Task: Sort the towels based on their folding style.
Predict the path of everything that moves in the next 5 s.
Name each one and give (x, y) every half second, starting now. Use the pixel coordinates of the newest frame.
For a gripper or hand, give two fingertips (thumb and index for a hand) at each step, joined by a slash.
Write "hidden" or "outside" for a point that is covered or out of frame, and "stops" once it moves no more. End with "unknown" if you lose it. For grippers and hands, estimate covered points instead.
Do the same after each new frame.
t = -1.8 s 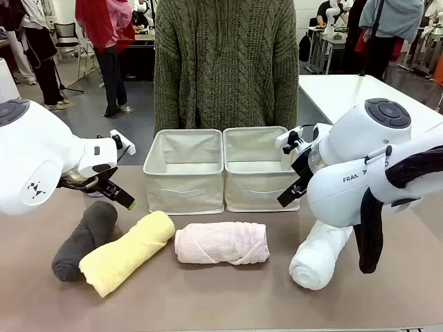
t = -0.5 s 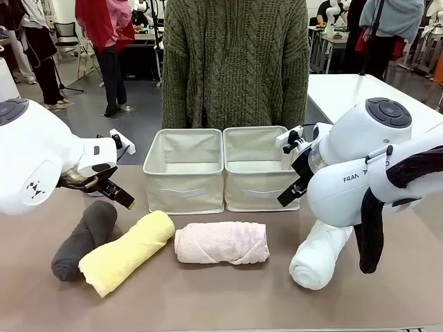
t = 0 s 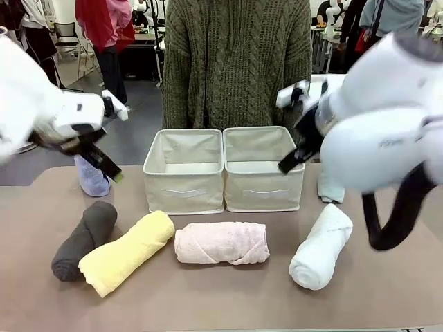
hand on the right: outside outside outside outside outside outside outside outside (285, 107)/(290, 121) (277, 61)/(286, 75) (254, 71)/(259, 79)
robot's left gripper: (119, 179)/(98, 161) (83, 130)/(65, 110) (86, 141)/(68, 120) (67, 133)/(61, 118) outside/(12, 106) outside outside outside stops
robot's right gripper: (306, 159)/(280, 176) (321, 94)/(288, 114) (322, 97)/(290, 117) (348, 91)/(324, 104) (426, 98)/(420, 105) outside outside outside outside outside outside

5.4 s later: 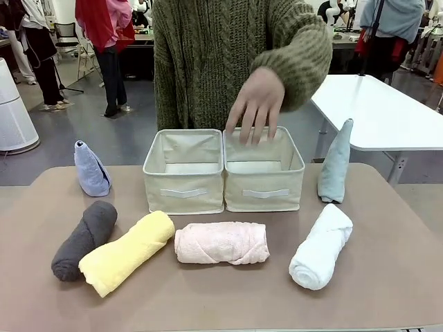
pink rolled towel: (221, 243) (221, 243) (222, 238) (224, 227) (240, 147) (253, 102) (258, 120) (258, 144) (257, 153) (256, 158) (256, 158)
hand on the left: outside outside outside outside (190, 134)/(186, 147) (210, 118)/(213, 131) (227, 109)/(230, 124) (229, 112)/(229, 128) (229, 114)/(229, 130) (225, 114)/(227, 129) (219, 115)/(223, 128)
hand on the right: (233, 123)/(228, 133) (221, 199)/(219, 230) (225, 221)/(221, 252) (225, 211)/(223, 240) (243, 131)/(240, 160) (259, 87)/(254, 113) (261, 104)/(257, 130) (259, 128)/(257, 153) (255, 140)/(254, 162) (254, 142)/(254, 159) (256, 127)/(260, 142)
robot's left gripper: outside outside outside outside outside outside (43, 126)/(26, 124) (48, 129)/(28, 127) (73, 130)/(44, 129) (95, 143)/(61, 145) (102, 148)/(71, 151)

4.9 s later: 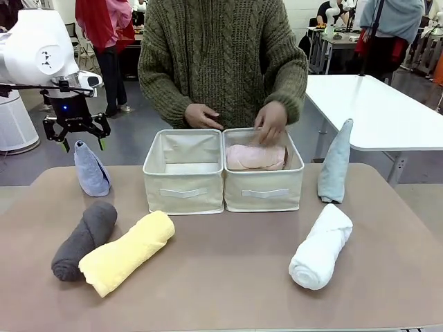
dark gray rolled towel: (85, 241) (85, 241) (85, 241) (85, 241) (85, 241) (85, 241) (85, 241) (85, 241) (78, 219) (72, 198) (94, 145)
blue triangle-folded towel: (92, 170) (92, 170) (92, 170) (80, 164) (60, 153) (10, 140) hidden hidden hidden hidden hidden
hand on the left: (219, 115)/(223, 128) outside outside outside (137, 111)/(136, 123) (118, 95)/(113, 111) (75, 136)/(55, 158) (83, 210)/(50, 229) (84, 199)/(43, 213) (84, 188)/(37, 198) (102, 150)/(71, 158)
robot's left gripper: (102, 148)/(70, 151) (99, 154)/(78, 156) (94, 153)/(81, 155) (88, 155)/(83, 155) (63, 142)/(57, 142) outside outside outside stops

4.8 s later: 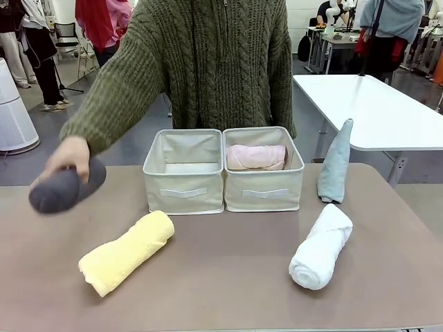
dark gray rolled towel: (68, 185) (132, 84) (212, 106) (260, 140) (257, 160) (259, 167) stops
blue triangle-folded towel: hidden hidden hidden (0, 154) (1, 150) (81, 107) (117, 107) (153, 111) (179, 127) (177, 135) (165, 143)
hand on the left: (84, 181)/(33, 188) (129, 104)/(127, 113) (209, 104)/(212, 120) (262, 123)/(267, 144) (260, 152)/(262, 169) (263, 156)/(267, 172) (267, 140)/(271, 153) (268, 121)/(272, 131) (259, 94)/(264, 100) (253, 91)/(257, 98) (242, 110)/(240, 119)
hand on the right: outside (296, 151)/(299, 160) (289, 134)/(293, 144) (287, 120)/(290, 134) (281, 127)/(289, 136) (281, 127)/(288, 136) outside outside outside outside outside
robot's left gripper: outside outside outside outside outside (31, 73)/(31, 68) (116, 77)/(116, 74) (121, 81)/(122, 77) (156, 98)/(158, 95) (152, 105)/(154, 101) (156, 126)/(158, 123)

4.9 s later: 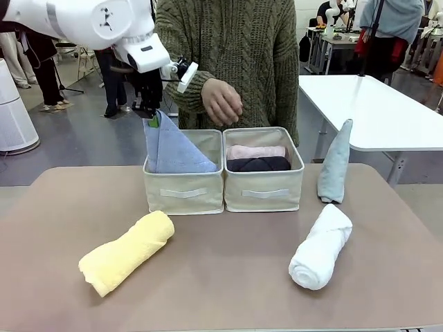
yellow rolled towel: (127, 252) (127, 252) (127, 252) (127, 252) (126, 252) (125, 252) (126, 243) (148, 187) (196, 118) (247, 103) (268, 111)
blue triangle-folded towel: (175, 151) (125, 111) (71, 99) (13, 128) (2, 133) (2, 132) (3, 130) (5, 127) (7, 125) (7, 125) (14, 117)
hand on the left: (242, 105)/(241, 114) (243, 128)/(234, 139) (222, 161)/(200, 170) (167, 208)/(125, 213) (149, 229)/(108, 229) (140, 243)/(106, 238) (137, 241)/(106, 232) (157, 182)/(126, 177) (201, 111)/(179, 114) (244, 93)/(243, 105) (265, 99)/(271, 115)
hand on the right: outside outside outside (296, 152)/(300, 160) (296, 152)/(299, 160) (295, 151)/(299, 159) (295, 151)/(299, 159) (296, 150)/(299, 159) (294, 143)/(297, 153) (287, 132)/(292, 141) (285, 128)/(290, 136)
robot's left gripper: (154, 123)/(156, 119) (154, 118)/(155, 114) outside outside outside outside outside outside outside outside outside

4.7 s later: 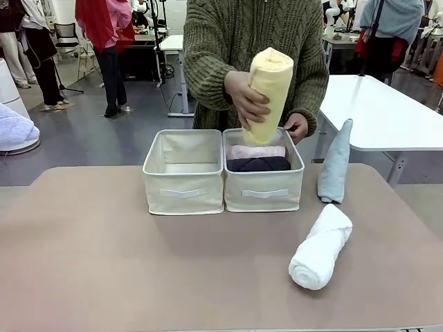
yellow rolled towel: (267, 97) (269, 120) (270, 143) (267, 154) (265, 159) (264, 166) (264, 172) (264, 175) stops
blue triangle-folded towel: (7, 125) (19, 111) (31, 96) (61, 92) (118, 97) (146, 111) (154, 119) (164, 129) (174, 139) (176, 143) (175, 155)
hand on the left: (262, 86)/(269, 101) (267, 107)/(272, 125) (272, 127)/(275, 149) (269, 140)/(270, 161) (267, 147)/(267, 168) (269, 154)/(268, 173) (275, 160)/(271, 178) (278, 165)/(273, 181) (279, 169)/(273, 184) (279, 167)/(273, 183) (286, 146)/(280, 162)
robot's left gripper: outside outside outside (6, 45)/(10, 39) (101, 60)/(105, 54) (117, 70)/(120, 65) (123, 75)/(126, 70) (143, 100)/(146, 96) (153, 110)/(155, 106) (153, 114)/(155, 110) (155, 124)/(156, 121)

